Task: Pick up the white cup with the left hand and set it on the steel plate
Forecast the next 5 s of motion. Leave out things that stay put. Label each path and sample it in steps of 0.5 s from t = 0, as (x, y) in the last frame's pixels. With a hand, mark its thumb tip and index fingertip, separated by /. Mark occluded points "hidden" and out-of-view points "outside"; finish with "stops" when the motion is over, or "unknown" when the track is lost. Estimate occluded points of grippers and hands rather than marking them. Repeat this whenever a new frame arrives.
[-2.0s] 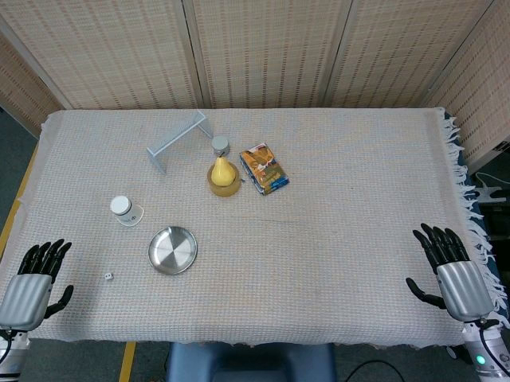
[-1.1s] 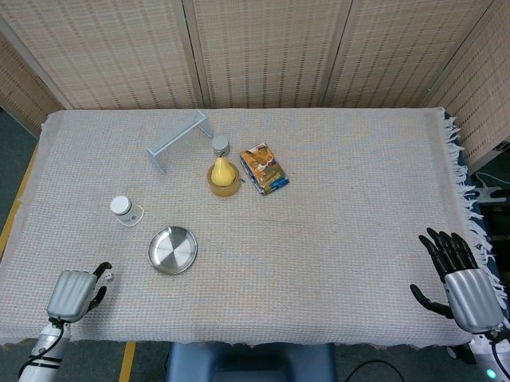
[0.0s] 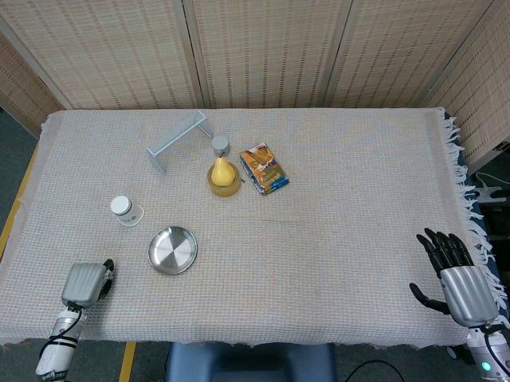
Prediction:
white paper cup: (127, 211) (127, 211) (127, 211) (127, 211) (127, 211) (127, 211) (127, 211) (127, 211) (128, 211) (142, 222) (164, 242)
small white die: (108, 276) (109, 274) (167, 258) (175, 250) stops
left robot hand: (110, 280)/(112, 269) (111, 279)/(113, 268) (167, 263)/(171, 251) (173, 255)/(178, 241) (161, 247)/(166, 219) (139, 232)/(142, 193) (126, 225)/(130, 186) (123, 222)/(127, 191) (122, 220)/(127, 194) (132, 229)/(138, 205) (153, 250)/(162, 226)
right robot hand: (411, 285)/(418, 236) (412, 285)/(417, 236) (408, 287)/(411, 239) (409, 286)/(413, 237) (409, 286)/(412, 237) (408, 287)/(411, 239) (407, 288)/(409, 240) (404, 290)/(406, 242) (403, 291)/(404, 243) (401, 292)/(402, 244) (401, 295)/(401, 247)

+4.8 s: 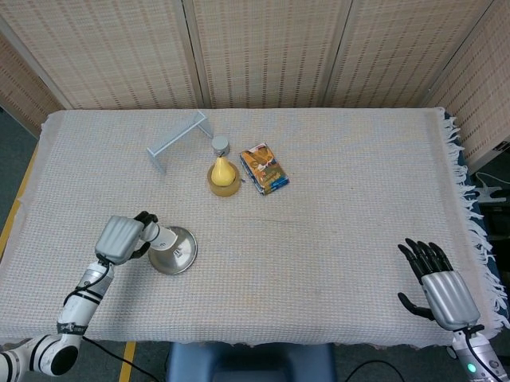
white paper cup: (159, 236) (170, 251) (166, 244) (169, 247) (168, 245) (168, 246) (167, 243) (161, 237) stops
round steel plate: (173, 250) (173, 250) (173, 250) (173, 250) (170, 249) (168, 249) (167, 248) stops
left robot hand: (148, 244)/(156, 219) (160, 260)/(171, 236) (156, 254)/(167, 229) (161, 259)/(172, 234) (159, 256)/(169, 231) (162, 259)/(174, 234) (161, 254)/(171, 231) (152, 246)/(160, 222) (152, 250)/(161, 227) stops

